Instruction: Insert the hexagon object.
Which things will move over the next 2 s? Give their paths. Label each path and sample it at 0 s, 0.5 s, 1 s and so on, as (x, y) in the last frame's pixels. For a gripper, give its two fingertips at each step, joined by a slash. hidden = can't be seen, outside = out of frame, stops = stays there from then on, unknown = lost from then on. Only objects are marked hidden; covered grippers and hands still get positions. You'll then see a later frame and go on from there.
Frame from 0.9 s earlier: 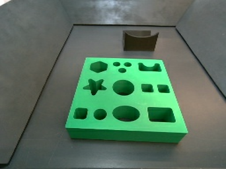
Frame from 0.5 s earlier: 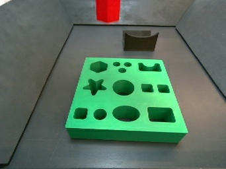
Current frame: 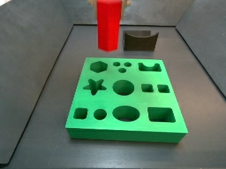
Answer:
red hexagonal peg: (108, 23) (99, 47) (96, 50) (100, 53) (99, 65)
robot gripper: (96, 18)/(122, 19) (88, 43)/(111, 43) (85, 46)/(106, 47) (89, 49)/(111, 50) (88, 61)/(109, 62)

